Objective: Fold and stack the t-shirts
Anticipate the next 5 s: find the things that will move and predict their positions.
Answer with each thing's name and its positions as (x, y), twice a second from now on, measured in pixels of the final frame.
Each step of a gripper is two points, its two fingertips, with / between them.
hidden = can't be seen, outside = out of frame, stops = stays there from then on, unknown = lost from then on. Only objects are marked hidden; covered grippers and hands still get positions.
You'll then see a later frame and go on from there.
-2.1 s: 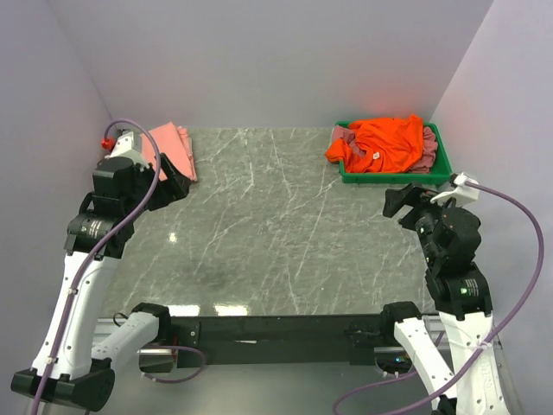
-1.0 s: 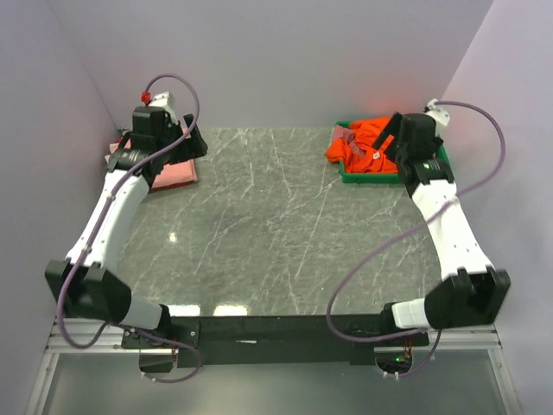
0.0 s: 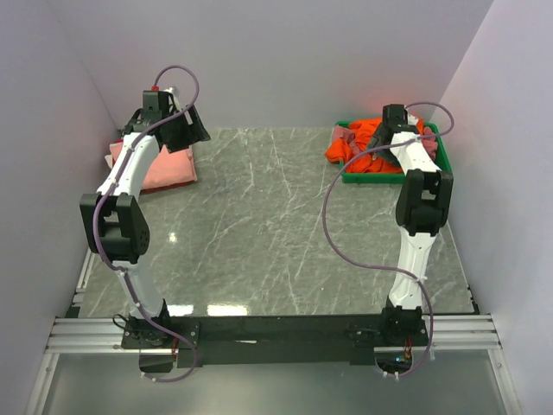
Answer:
orange t-shirt: (379, 145) (377, 145) (372, 144) (348, 148) (301, 180) (290, 221) (287, 231) stops
robot's left gripper: (189, 146)/(209, 137) (185, 149)/(205, 140) (188, 167)/(207, 158) (182, 173)/(202, 166) (176, 176)/(196, 169) (205, 214)/(224, 210) (230, 207)/(243, 203) (242, 202)/(251, 200) (243, 204)/(252, 202) stops
robot's right gripper: (373, 155)/(392, 165) (380, 160)/(380, 160) (393, 114)/(393, 114) (366, 96)/(366, 96) (334, 161)/(357, 173) (334, 220)/(353, 231) (308, 236)/(327, 245) (299, 235)/(318, 243) (296, 236)/(316, 244) stops

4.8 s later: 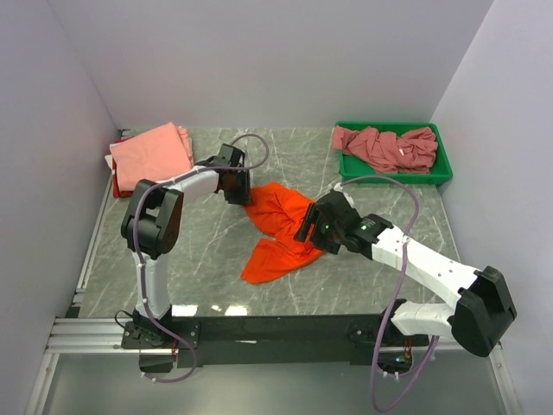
robot's left gripper: (246, 204)/(252, 203) (252, 204)/(252, 204) (252, 197)/(252, 197) (250, 201)/(252, 201) (248, 203)/(252, 203) (247, 202)/(247, 202) (243, 200)/(252, 200) (247, 204)/(252, 204) (248, 203)/(251, 203) (248, 198)/(250, 198) (242, 194)/(242, 194)
robot's right gripper: (295, 237)/(314, 245) (295, 239)/(315, 247) (291, 235)/(311, 241) (289, 235)/(310, 241) (289, 235)/(309, 241) (288, 236)/(309, 242) (288, 237)/(309, 242) (288, 237)/(309, 242) (288, 237)/(308, 243) (289, 234)/(310, 239) (274, 209)/(291, 210)

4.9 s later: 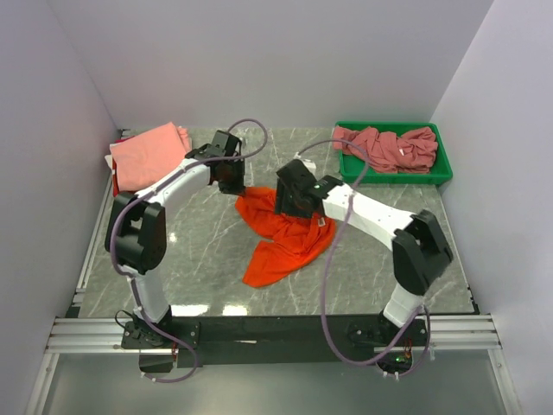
orange t-shirt: (285, 232) (283, 233) (283, 228) (280, 217) (284, 226) (287, 235) stops
robot's left gripper: (244, 194)/(244, 194) (240, 195)/(240, 195) (241, 168)/(241, 168) (241, 129)/(241, 129) (305, 172)/(305, 172) (299, 196)/(313, 194) (207, 197)/(223, 189) (195, 204)/(210, 196) (190, 213)/(206, 206) (190, 224)/(206, 217) (200, 228)/(214, 224)
robot's right gripper: (277, 212)/(295, 214) (276, 212)/(287, 212) (296, 206)/(296, 206) (333, 183)/(333, 183) (368, 232)/(368, 232) (353, 221)/(368, 229) (329, 224)/(345, 230) (328, 234)/(341, 237) (331, 238)/(338, 239) (332, 230)/(332, 230) (337, 216)/(337, 216)

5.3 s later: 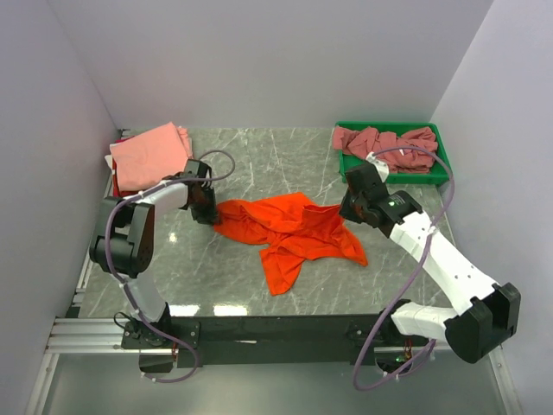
orange t-shirt: (289, 233) (299, 202) (312, 195) (310, 209) (308, 212) (308, 212) (308, 212) (308, 212) (308, 208) (307, 190) (314, 158)
robot's left gripper: (215, 223)/(218, 223) (207, 159)/(207, 159) (170, 166)/(187, 161) (213, 234)/(229, 228) (243, 247)/(256, 245) (251, 240)/(260, 238) (257, 241)/(262, 241) (260, 242)/(260, 242) (253, 203)/(253, 203) (222, 164)/(222, 164) (179, 81)/(179, 81)
robot's right gripper: (344, 211)/(344, 211) (382, 151)/(382, 151) (428, 142)/(428, 142) (399, 209)/(399, 209) (399, 209)/(399, 209) (397, 209)/(397, 209) (397, 210)/(397, 210) (396, 211)/(396, 211) (396, 208)/(396, 208) (395, 171)/(395, 171) (444, 98)/(444, 98)

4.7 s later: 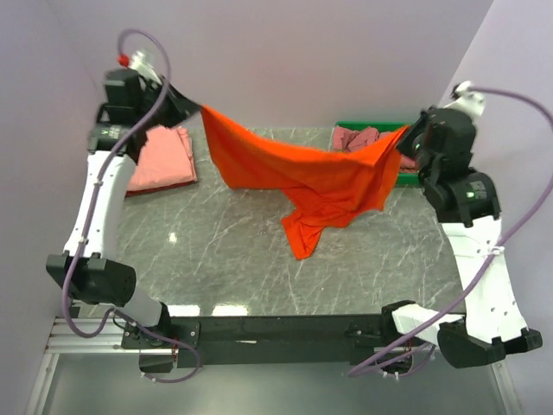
orange t-shirt: (307, 173) (320, 145) (302, 185) (302, 152) (302, 139) (301, 186) (291, 218) (283, 221) stops
robot's left gripper: (201, 106)/(201, 106) (149, 79)/(149, 79) (168, 85)/(168, 85) (181, 97)/(181, 97) (133, 112)/(133, 112) (118, 118)/(118, 118) (170, 156)/(176, 152) (172, 162)/(189, 150) (204, 222)/(221, 211) (206, 234)/(221, 222) (208, 224)/(224, 212)
robot's right gripper: (408, 129)/(408, 129) (487, 87)/(487, 87) (459, 71)/(459, 71) (412, 76)/(412, 76) (471, 65)/(471, 65) (481, 51)/(481, 51) (327, 92)/(339, 93) (318, 143)/(341, 145) (319, 197)/(341, 201) (316, 217)/(336, 223) (310, 226)/(330, 232)

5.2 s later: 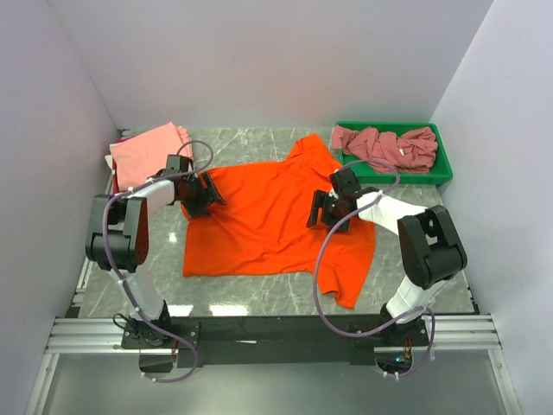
robot's left gripper: (209, 215)/(224, 204) (198, 199)/(215, 189) (174, 193)/(194, 183) (169, 244)/(185, 233) (173, 258)/(182, 249) (168, 258)/(175, 249) (170, 257)/(174, 251) (176, 251)/(176, 251) stops
robot's right gripper: (307, 226)/(327, 231) (299, 216)/(318, 222) (299, 206)/(318, 212) (310, 212)/(330, 219) (318, 223)/(338, 231) (320, 232)/(340, 239) (321, 239)/(341, 247) (320, 253)/(341, 260) (325, 285)/(341, 290) (321, 294)/(333, 297) (320, 297)/(320, 297)

